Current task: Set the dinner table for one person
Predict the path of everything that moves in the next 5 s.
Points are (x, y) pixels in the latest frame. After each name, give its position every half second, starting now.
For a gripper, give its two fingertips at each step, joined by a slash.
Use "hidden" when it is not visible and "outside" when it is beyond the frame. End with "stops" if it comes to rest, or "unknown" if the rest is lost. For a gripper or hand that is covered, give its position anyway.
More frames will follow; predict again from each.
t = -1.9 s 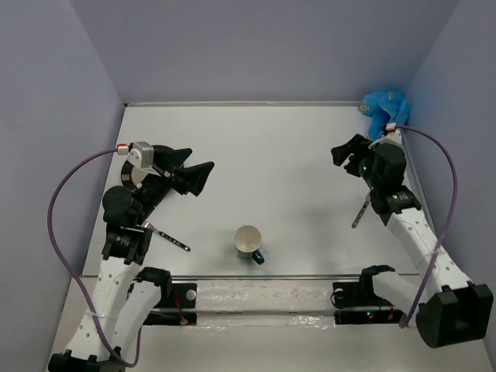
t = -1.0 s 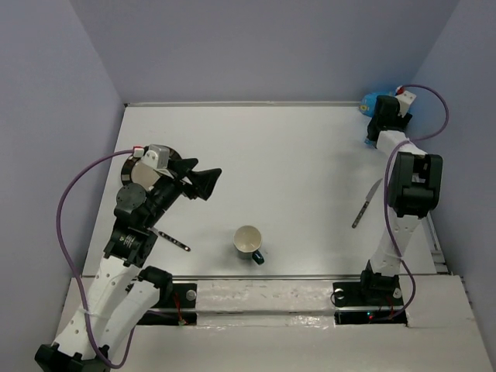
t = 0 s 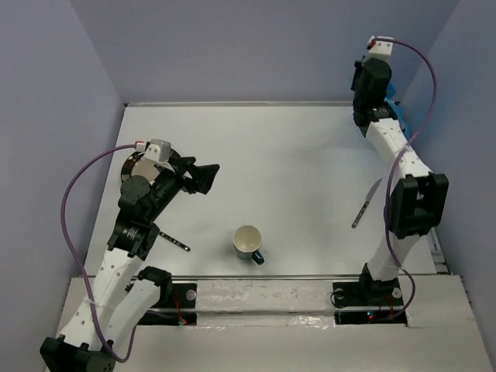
blue patterned cloth placemat: (388, 110) (329, 132) (299, 158) (300, 163) (301, 163) (301, 163) (267, 128) (242, 139) (242, 163) (243, 168) (243, 168)
robot's left gripper: (195, 158)/(218, 165) (190, 156)/(213, 162) (203, 165)/(221, 166) (229, 175)/(245, 175) (241, 178)/(254, 179) (247, 175)/(247, 175) (200, 107)/(200, 107) (193, 54)/(193, 54) (224, 101)/(242, 102) (205, 67)/(225, 65) (210, 191)/(222, 188)
robot's right gripper: (367, 72)/(367, 72) (371, 25)/(371, 25) (330, 122)/(330, 122) (335, 111)/(335, 111) (330, 114)/(330, 114) (329, 115)/(329, 115) (332, 101)/(332, 101) (312, 142)/(312, 142) (309, 168)/(316, 170) (303, 158)/(311, 159) (301, 165)/(311, 166)

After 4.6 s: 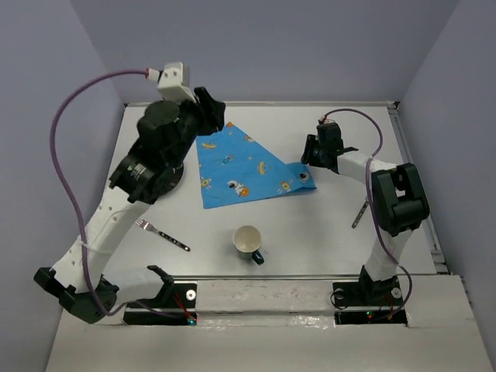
blue patterned cloth placemat: (243, 168) (243, 168) (243, 168) (243, 168) (244, 168) (251, 166) (268, 158) (257, 134) (267, 97) (265, 148) (265, 164)
robot's left gripper: (211, 104)/(227, 102) (209, 196)/(220, 191) (207, 206)/(214, 202) (203, 208)/(215, 201) (207, 204)/(210, 202) (208, 188)/(208, 188) (191, 140)/(191, 140) (187, 84)/(187, 84) (180, 71)/(180, 71) (196, 179)/(196, 179) (196, 194)/(196, 194)
robot's right gripper: (303, 159)/(312, 161) (300, 164)/(310, 165) (303, 164)/(305, 164) (305, 164)/(305, 164) (305, 166)/(305, 166) (309, 159)/(309, 159) (333, 125)/(333, 125) (353, 88)/(353, 88) (374, 62)/(374, 62) (336, 176)/(336, 176) (334, 195)/(334, 195)

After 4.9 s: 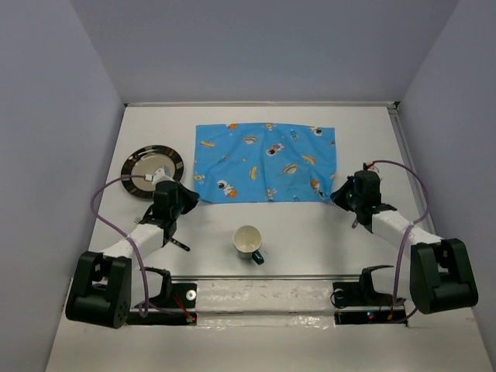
blue patterned cloth placemat: (265, 163) (266, 169) (266, 173) (264, 176) stops
dark-rimmed plate: (152, 171) (152, 171) (152, 171) (152, 171) (152, 171) (152, 171) (152, 171) (152, 170) (154, 164) (166, 158) (208, 155)
robot's left gripper: (197, 194)/(197, 194) (194, 200)/(194, 200) (190, 203)/(190, 203) (187, 208)/(187, 208) (181, 213)/(190, 205) (172, 188)/(186, 175) (148, 191)/(157, 174) (149, 197)/(154, 182) (152, 192)/(154, 186) (150, 176)/(150, 176) (157, 153)/(157, 153)
robot's right gripper: (333, 195)/(333, 195) (343, 197)/(343, 197) (345, 203)/(345, 203) (344, 205)/(344, 205) (340, 205)/(346, 208) (336, 182)/(347, 188) (326, 190)/(326, 190) (314, 191)/(315, 191) (311, 191)/(312, 191) (310, 189)/(312, 189) (306, 188)/(316, 191)

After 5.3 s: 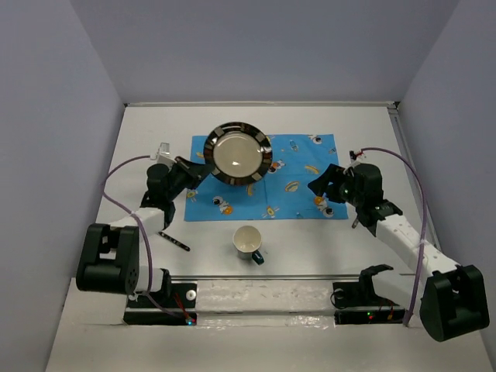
dark-rimmed plate: (237, 153) (263, 165) (259, 169) stops
dark green mug: (248, 243) (248, 243) (248, 243) (248, 243) (248, 243) (250, 242) (252, 240) (304, 163) (327, 134) stops
robot's left gripper: (212, 165)/(212, 165) (237, 170)/(237, 170) (235, 174)/(235, 174) (231, 179)/(241, 168) (221, 160)/(233, 150) (196, 153)/(213, 147) (170, 151)/(195, 149) (159, 153)/(186, 152) (162, 154)/(189, 156) stops
robot's right gripper: (308, 184)/(321, 188) (315, 182)/(329, 186) (315, 184)/(329, 187) (314, 184)/(327, 188) (299, 184)/(312, 185) (255, 222)/(267, 213) (256, 229)/(256, 229) (310, 139)/(310, 139) (342, 135)/(342, 135) (340, 130)/(340, 130) (338, 133)/(338, 133)

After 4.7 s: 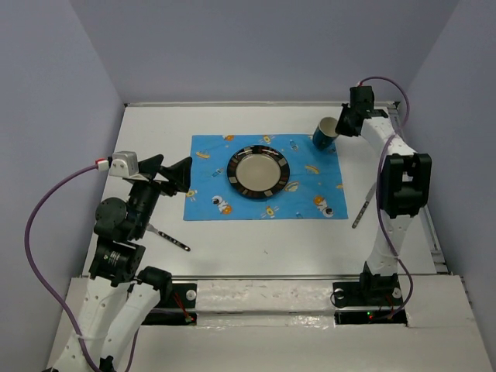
dark-handled knife: (367, 203) (367, 203) (367, 203) (367, 203) (367, 203) (368, 203) (331, 166) (300, 161) (301, 164) (304, 168) (304, 171)
robot's left gripper: (163, 154)/(191, 156) (164, 154)/(191, 156) (164, 154)/(191, 156) (165, 157)/(192, 161) (161, 159)/(188, 166) (160, 160)/(187, 166) (160, 160)/(187, 166) (164, 157)/(191, 161) stops
robot's right gripper: (339, 132)/(339, 132) (339, 133)/(339, 133) (337, 122)/(343, 124) (357, 167)/(364, 171) (364, 201)/(369, 205) (365, 209)/(368, 211) (358, 185)/(359, 185) (298, 170)/(299, 170) (305, 172)/(305, 172) (305, 176)/(306, 176) (307, 179)/(307, 179)

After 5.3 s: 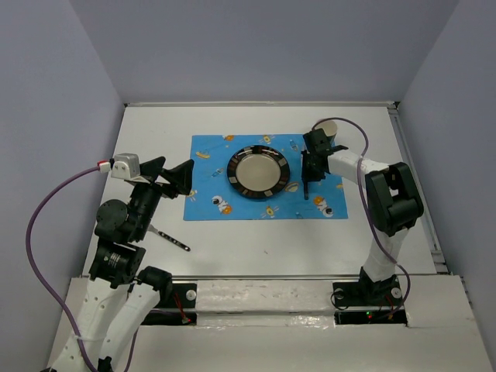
dark-handled fork: (163, 235) (163, 235) (163, 235) (163, 235) (163, 237) (185, 205) (208, 173) (216, 170) (215, 176) stops
robot's left gripper: (165, 156)/(192, 159) (165, 156)/(192, 158) (131, 161)/(158, 151) (106, 172)/(131, 154) (112, 168)/(137, 152) (112, 167)/(137, 151) (110, 168)/(135, 152) (116, 166)/(142, 152) stops
robot's right gripper: (306, 179)/(308, 179) (300, 171)/(306, 171) (221, 201)/(227, 196) (178, 247)/(184, 235) (177, 244)/(180, 237) (180, 232)/(180, 232) (215, 177)/(215, 177) (216, 180)/(216, 180) (214, 184)/(214, 184) (211, 185)/(214, 185) (209, 188)/(220, 188)

